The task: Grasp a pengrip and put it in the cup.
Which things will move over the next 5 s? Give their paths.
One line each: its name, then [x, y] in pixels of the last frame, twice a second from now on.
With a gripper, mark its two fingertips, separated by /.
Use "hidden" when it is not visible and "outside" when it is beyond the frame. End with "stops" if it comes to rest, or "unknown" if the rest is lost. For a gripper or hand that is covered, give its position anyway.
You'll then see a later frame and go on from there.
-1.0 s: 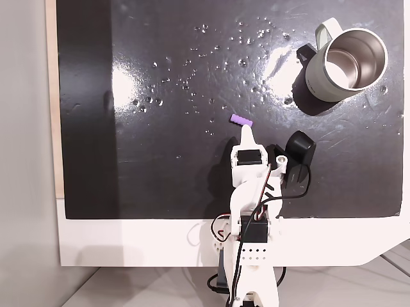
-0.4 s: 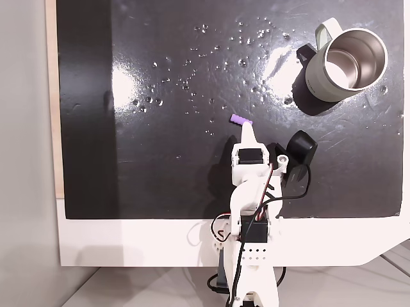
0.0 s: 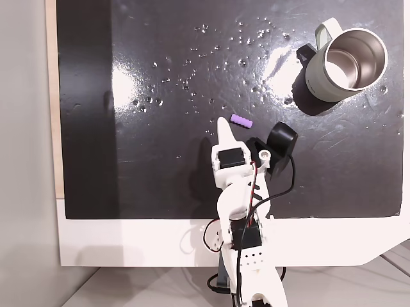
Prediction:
purple pen grip: [242, 120] hidden hidden hidden hidden hidden hidden hidden hidden hidden [301, 107]
gripper: [224, 122]/[224, 122] [212, 104]/[212, 104] [216, 104]/[216, 104] [225, 113]/[230, 97] [237, 130]/[246, 108] [237, 135]/[244, 115] [238, 136]/[243, 118] [244, 131]/[245, 124] [244, 131]/[244, 130] [248, 128]/[248, 127] [316, 117]/[316, 116]

